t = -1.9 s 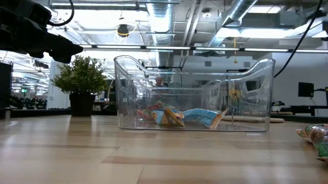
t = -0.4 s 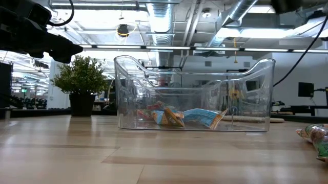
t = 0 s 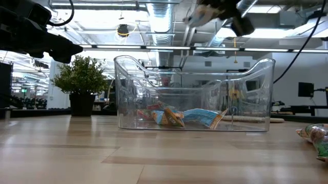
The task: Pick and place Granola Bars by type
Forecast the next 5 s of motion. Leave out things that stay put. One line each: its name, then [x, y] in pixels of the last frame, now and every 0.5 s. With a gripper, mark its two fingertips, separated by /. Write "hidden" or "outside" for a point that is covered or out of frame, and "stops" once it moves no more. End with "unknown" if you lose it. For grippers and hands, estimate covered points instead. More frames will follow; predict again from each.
blue and orange granola bar: [201, 15] [196, 44] [190, 74] [185, 100] [184, 114] stops
robot's right gripper: [195, 21]/[196, 22] [181, 49]/[182, 51] [181, 81]/[183, 82] [179, 80]/[183, 84] [181, 81]/[186, 85] [187, 26]/[191, 33] outside outside outside outside outside

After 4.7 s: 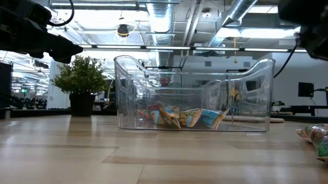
blue and orange granola bar: hidden hidden hidden [317, 31] hidden hidden hidden [210, 47] [217, 72] [225, 90] [233, 107]
robot's right gripper: outside outside outside outside outside outside [187, 4]/[188, 5] [210, 46]/[210, 46] [216, 75]/[216, 75] [221, 90]/[222, 90] [219, 89]/[223, 92]

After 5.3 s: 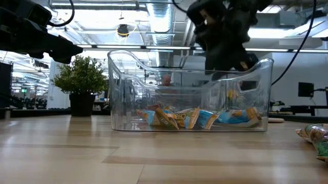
green and orange granola bar: [317, 140] [317, 140] [317, 140] [317, 140] [317, 140] [317, 140] [317, 139] [320, 132] [322, 117] [301, 74] [219, 16]
robot's right gripper: [212, 73]/[216, 77] [216, 2]/[220, 11] outside outside outside [312, 101]/outside [313, 128]/outside outside outside outside [224, 12]/[225, 12]

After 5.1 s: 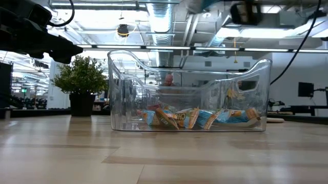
green and orange granola bar: [200, 4] [194, 18] [200, 43] [220, 81] [222, 93] [216, 107] stops
robot's right gripper: [207, 4]/[207, 5] [179, 6]/[179, 6] [203, 41]/[203, 41] [220, 79]/[220, 79] [221, 85]/[223, 88] [196, 47]/[202, 61] outside outside outside/[280, 4] outside/[281, 13] [293, 17]/[276, 29]

